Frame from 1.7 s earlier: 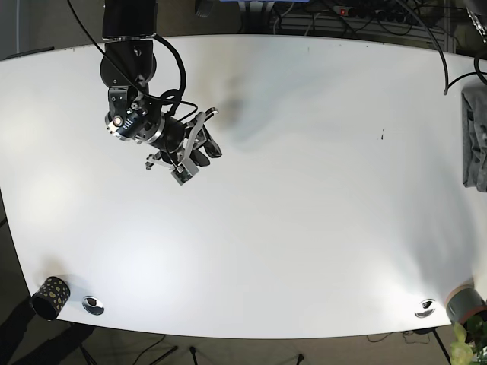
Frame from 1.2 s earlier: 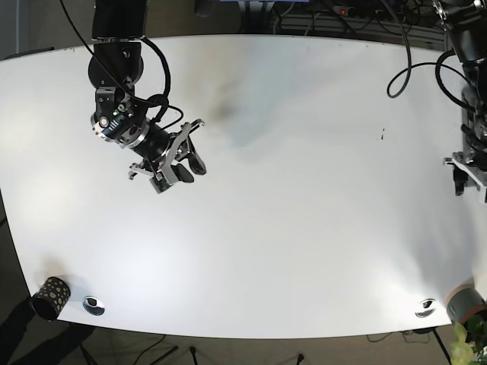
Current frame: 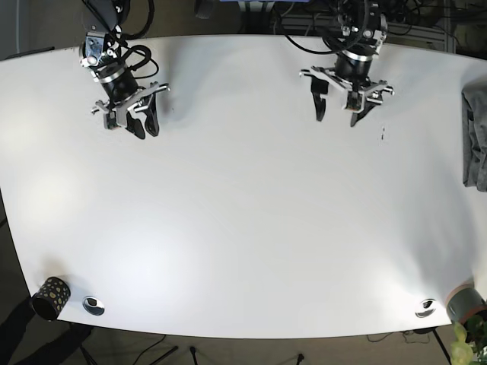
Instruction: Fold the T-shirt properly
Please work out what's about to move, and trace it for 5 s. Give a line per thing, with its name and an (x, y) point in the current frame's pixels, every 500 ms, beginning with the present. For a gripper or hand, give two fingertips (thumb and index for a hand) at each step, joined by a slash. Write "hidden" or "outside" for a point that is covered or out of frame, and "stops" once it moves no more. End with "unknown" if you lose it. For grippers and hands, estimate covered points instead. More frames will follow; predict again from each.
black T-shirt: hidden hidden hidden hidden hidden hidden hidden (359, 327) (324, 288) (266, 222) (243, 195)
robot's left gripper: (354, 124)/(325, 119) (350, 75)/(321, 70) (343, 19)/(321, 15) outside outside (335, 1)/(321, 0) (339, 13)/(324, 13) (339, 16)/(324, 15) (333, 13)/(319, 11) (342, 21)/(326, 18) (355, 13)/(333, 7)
robot's right gripper: (154, 136)/(143, 138) (157, 80)/(146, 83) (144, 33)/(133, 36) outside outside outside (191, 14)/(183, 14) (179, 19)/(170, 19) (181, 15)/(172, 15) (184, 2)/(175, 3) outside

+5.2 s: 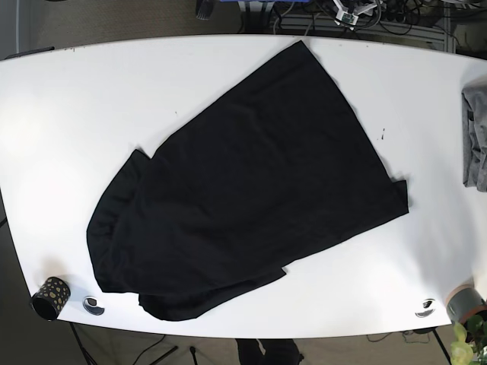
hand on the right: outside outside (476, 215)/(483, 195) (474, 187)/(476, 160) outside outside outside outside outside outside outside
robot's left gripper: (344, 12)/(324, 4) (356, 15)/(344, 8) (359, 23)/(347, 14) (352, 69)/(339, 61) (358, 117)/(333, 104) (336, 133)/(310, 121) (318, 132)/(292, 118) (319, 132)/(294, 118) (302, 127)/(278, 111) (291, 121)/(268, 104) (296, 85)/(277, 64)
robot's right gripper: outside outside outside (131, 34)/(120, 36) (130, 88)/(118, 91) (137, 143)/(110, 148) (120, 178)/(99, 174) (116, 187)/(100, 177) (122, 200)/(109, 187) (122, 188)/(121, 188) (116, 187)/(116, 187)

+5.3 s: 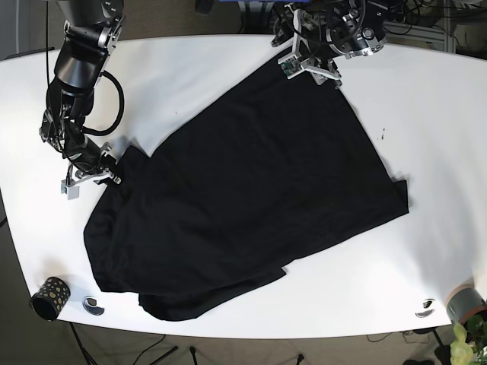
black T-shirt: (242, 194) (242, 194) (243, 197) (250, 194) (252, 198) (251, 217) (254, 240) (256, 267) (258, 294) (257, 307) (250, 261)
robot's left gripper: (292, 68)/(277, 45) (302, 68)/(290, 48) (310, 73)/(309, 72) (367, 101)/(366, 100) (408, 133)/(407, 132) (403, 212)/(402, 211) (395, 285)/(394, 284) (457, 353)/(455, 353) outside outside (419, 279)/(418, 278)
robot's right gripper: (117, 185)/(116, 185) (116, 181)/(116, 181) (113, 183)/(112, 183) (109, 160)/(109, 160) (107, 160)/(106, 160) (102, 214)/(101, 214) (111, 278)/(110, 278) (106, 363)/(105, 363) outside outside (91, 279)/(91, 279)

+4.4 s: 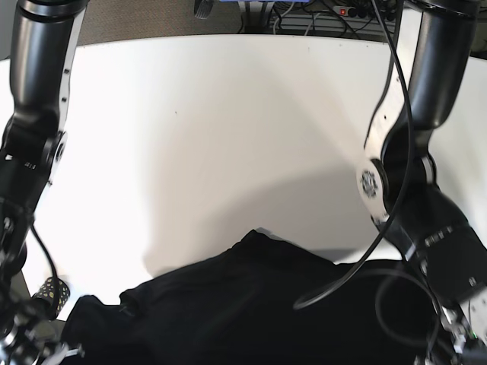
black T-shirt: (259, 316) (251, 270) (250, 225) (271, 183) (280, 153) (285, 140) (288, 148) (289, 164) (290, 172) (290, 177) (288, 178)
robot's left gripper: outside (421, 299)/(419, 299) (414, 198)/(413, 197) (440, 105)/(439, 105) (443, 65)/(442, 65) (462, 62)/(461, 61) (449, 90)/(448, 90) (475, 124)/(474, 124) (462, 155)/(461, 155) (442, 179)/(437, 178) (454, 162)/(437, 157)
robot's right gripper: outside (83, 299)/(83, 299) (107, 190)/(106, 190) (112, 131)/(111, 131) (136, 80)/(136, 80) (128, 64)/(128, 64) (139, 90)/(139, 90) (157, 140)/(157, 140) (158, 177)/(157, 177) (158, 190)/(149, 190) (144, 156)/(116, 159)

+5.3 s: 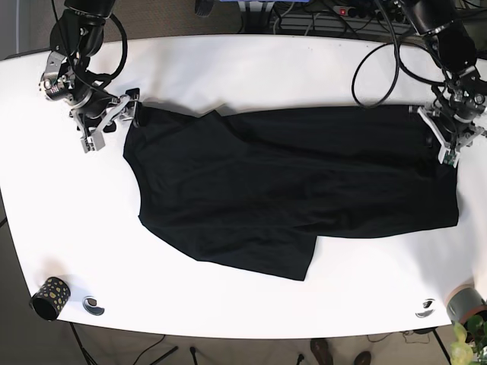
black T-shirt: (287, 179) (287, 179) (289, 180) (286, 163) (279, 133) (278, 131) stops
robot's left gripper: (446, 147)/(430, 142) (460, 139)/(444, 136) (457, 128)/(441, 128) (451, 121)/(450, 121) (446, 77)/(445, 77) (451, 84)/(433, 81) (459, 117)/(440, 114) (465, 128)/(446, 126) (464, 127)/(446, 125) (464, 125)/(446, 124) (478, 155)/(457, 154)
robot's right gripper: (141, 126)/(112, 130) (150, 121)/(127, 125) (161, 124)/(141, 127) (152, 116)/(150, 116) (122, 81)/(120, 81) (123, 84)/(91, 87) (136, 141)/(104, 147) (160, 191)/(130, 199) (182, 205)/(155, 212) (201, 205)/(174, 212) (192, 205)/(190, 206)

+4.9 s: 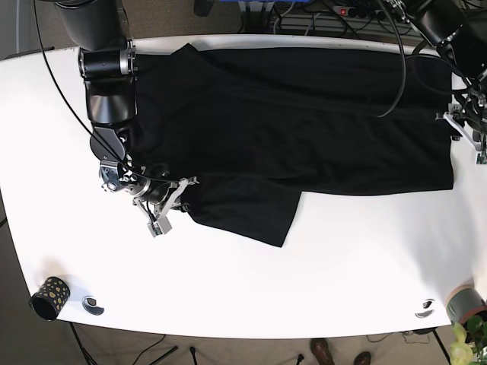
black T-shirt: (277, 129) (277, 129) (277, 129) (276, 130) (276, 134) (272, 124) (267, 116) (261, 107) (257, 100) stops
robot's left gripper: (476, 145)/(458, 143) (477, 175)/(448, 176) (454, 183)/(428, 187) (431, 187)/(430, 187) (446, 189)/(445, 189) (457, 169)/(456, 169) (446, 133)/(445, 133) (456, 126)/(433, 117) (451, 145)/(426, 136) (449, 132)/(424, 124) (458, 117)/(436, 110)
robot's right gripper: (191, 205)/(190, 206) (191, 205)/(190, 206) (191, 205)/(190, 205) (191, 211)/(190, 211) (166, 217)/(165, 218) (148, 201)/(147, 202) (146, 141)/(144, 142) (143, 114)/(134, 118) (158, 138)/(131, 147) (180, 167)/(155, 174) (201, 160)/(178, 168)

